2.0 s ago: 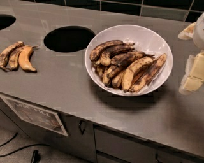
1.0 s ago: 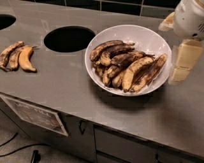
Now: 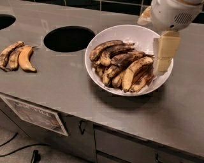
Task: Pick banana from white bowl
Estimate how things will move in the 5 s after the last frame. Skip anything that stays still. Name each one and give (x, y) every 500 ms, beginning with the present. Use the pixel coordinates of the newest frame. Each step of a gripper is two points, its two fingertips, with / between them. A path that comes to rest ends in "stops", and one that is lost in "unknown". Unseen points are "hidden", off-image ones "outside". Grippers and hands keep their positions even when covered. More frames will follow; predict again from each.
robot gripper: (139, 23)/(157, 74) (130, 26)/(151, 72) (128, 35)/(145, 69) (129, 43)/(140, 66) (129, 44)/(140, 67) (127, 45)/(137, 66) (125, 46)/(134, 65) (124, 48)/(133, 66) (123, 50)/(132, 67) (122, 51)/(131, 68) (121, 52)/(130, 68)

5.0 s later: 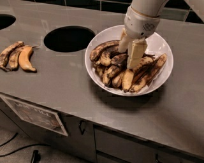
dark brown overripe banana: (129, 58) (129, 59) (129, 59) (129, 59) (129, 58) (129, 58) (129, 57) (134, 57) (138, 58) (142, 54) (141, 50)
robot gripper: (121, 52)/(130, 68) (121, 54)/(130, 69) (121, 55)/(129, 68) (121, 55)/(128, 66) (121, 55)/(127, 65) (122, 55)/(127, 64) (122, 54)/(127, 63) (128, 54)/(132, 63) (133, 54)/(136, 63) (136, 50)/(137, 59) (136, 45)/(137, 55)

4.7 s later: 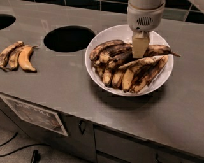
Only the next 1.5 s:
dark brown overripe banana: (143, 53) (140, 49) (138, 44) (136, 42)
robot gripper: (136, 48)/(138, 58) (135, 44)/(136, 53) (134, 39)/(134, 49) (133, 36)/(133, 46)

